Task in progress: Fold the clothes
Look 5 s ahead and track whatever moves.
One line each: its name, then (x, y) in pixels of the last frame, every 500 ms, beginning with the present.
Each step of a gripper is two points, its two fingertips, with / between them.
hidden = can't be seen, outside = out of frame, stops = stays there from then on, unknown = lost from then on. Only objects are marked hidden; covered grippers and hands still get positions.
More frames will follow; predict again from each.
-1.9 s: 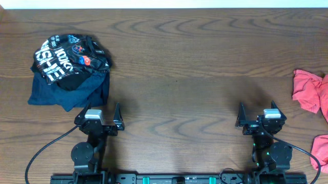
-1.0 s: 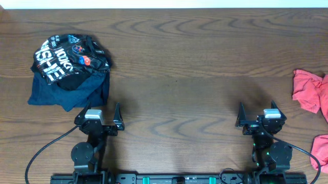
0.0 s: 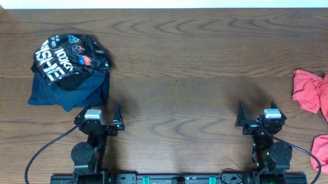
red t-shirt: (319, 110) (319, 110) (319, 110) (319, 109) (318, 106) (288, 59) (272, 65) (269, 65) (266, 68) (262, 71) (239, 84)
robot's left gripper: (89, 104)/(117, 106) (87, 99)/(116, 100) (90, 96)/(117, 94) stops
robot's right gripper: (241, 103)/(270, 102) (253, 94)/(283, 97) (254, 73)/(271, 75) (289, 93)/(308, 104) (297, 96)/(297, 96) (303, 13)/(303, 13) (283, 51)/(309, 64) (277, 98)/(298, 107) (270, 102)/(285, 109) (271, 107)/(271, 107) (185, 110)/(185, 110)

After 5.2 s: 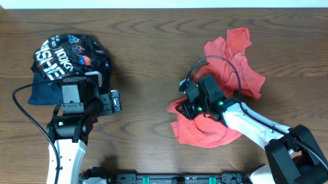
red t-shirt: (218, 95) (216, 95) (216, 95) (203, 91) (183, 86) (177, 84) (180, 82) (193, 71) (201, 70) (203, 66) (199, 61)
robot's left gripper: (92, 96)/(118, 94) (114, 96)/(137, 96) (156, 105)/(176, 106) (184, 115)/(184, 115) (155, 75)/(155, 75) (151, 74)/(152, 74) (147, 74)/(147, 74) (109, 54)/(109, 54) (108, 53)/(109, 53) (83, 63)/(84, 63) outside
robot's right gripper: (176, 107)/(182, 103) (220, 73)/(244, 72) (257, 81)/(283, 89) (259, 82)/(279, 89) (233, 83)/(256, 83) (187, 93)/(205, 84) (195, 90)/(195, 90) (282, 55)/(282, 55) (290, 61)/(290, 61) outside (311, 39)/(317, 42)

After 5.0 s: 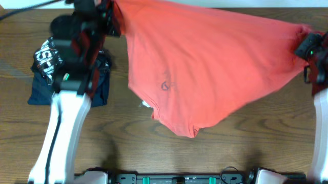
red t-shirt: (200, 60) (189, 70) (187, 69) (187, 69) (187, 69) (183, 71) (177, 72) (175, 74) (174, 78) stops
robot's left gripper: outside (113, 44)/(137, 41) (141, 110)/(165, 108) (166, 133)/(189, 130) (171, 132)/(185, 126) (158, 131)/(158, 131) (139, 123)/(139, 123) (136, 130)/(136, 130) (123, 143)/(124, 142) (122, 137)/(123, 136) (123, 134)/(123, 134)
robot's right gripper: (312, 39)/(316, 42) (292, 58)/(305, 66) (289, 68)/(304, 75) (289, 69)/(304, 76) (289, 70)/(304, 77) (283, 72)/(298, 78) (257, 72)/(270, 76) (236, 65)/(243, 66) (256, 45)/(256, 45) (258, 59)/(277, 67) (249, 96)/(267, 103)

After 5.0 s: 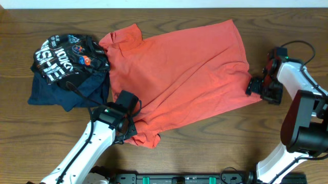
red t-shirt: (174, 79) (179, 77) (187, 78) (209, 100) (212, 80) (207, 26) (203, 45) (205, 74) (205, 81) stops
robot's left gripper: (123, 134)/(123, 134) (123, 134)/(123, 134) (124, 108)/(125, 108) (104, 82)/(105, 83) (124, 43)/(125, 43) outside (123, 58)/(124, 58) (141, 126)/(144, 126) (144, 113)/(152, 114) (146, 137)/(156, 139) (141, 138)/(157, 144)
robot's right gripper: (249, 96)/(267, 103) (254, 98)/(254, 98) (301, 83)/(301, 83) outside outside (327, 4)/(327, 4) outside (311, 99)/(311, 99) (315, 101)/(315, 101) stops

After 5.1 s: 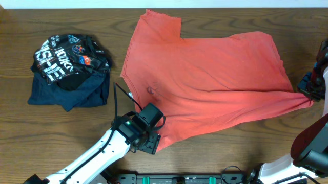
red t-shirt: (205, 82) (205, 82) (205, 82) (205, 82) (208, 87) (209, 86) (208, 73) (204, 76) stops
robot's left gripper: (141, 141)/(157, 147) (148, 148)/(164, 156) (150, 150)/(165, 157) (157, 151)/(159, 152) (160, 153)/(161, 154) (159, 135)/(159, 136) (143, 105)/(144, 105) (137, 93)/(138, 93) (140, 87)/(140, 87) (133, 88)/(146, 87) (142, 96)/(156, 97)
robot's right gripper: (315, 99)/(315, 99) (314, 99)/(314, 99) (314, 99)/(314, 99) (313, 99)/(313, 99) (312, 102)/(312, 102) (320, 102)/(320, 102) (317, 79)/(317, 79) (300, 67)/(300, 67) (285, 62)/(285, 62) (278, 55)/(287, 59) (288, 88)/(299, 93)

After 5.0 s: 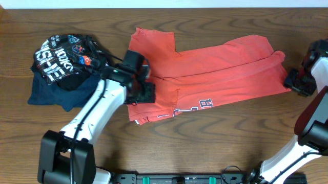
red t-shirt: (202, 76) (206, 81) (209, 87) (211, 92) stops
robot's left gripper: (142, 96)/(156, 97) (148, 107)/(162, 108) (141, 119)/(155, 120) (132, 116)/(148, 117) (138, 50)/(159, 53) (143, 42)/(160, 45) (147, 45)/(159, 47) (157, 54)/(157, 54) (156, 52)/(156, 52) (155, 54)/(156, 54) (155, 55)/(155, 55)
robot's right gripper: (288, 88)/(299, 93) (284, 87)/(289, 90) (295, 123)/(295, 123) (301, 130)/(302, 131) (300, 91)/(318, 110) (288, 88)/(308, 104) (288, 87)/(308, 104) (290, 80)/(308, 93) (285, 71)/(301, 82) (286, 69)/(302, 79) (289, 79)/(290, 79)

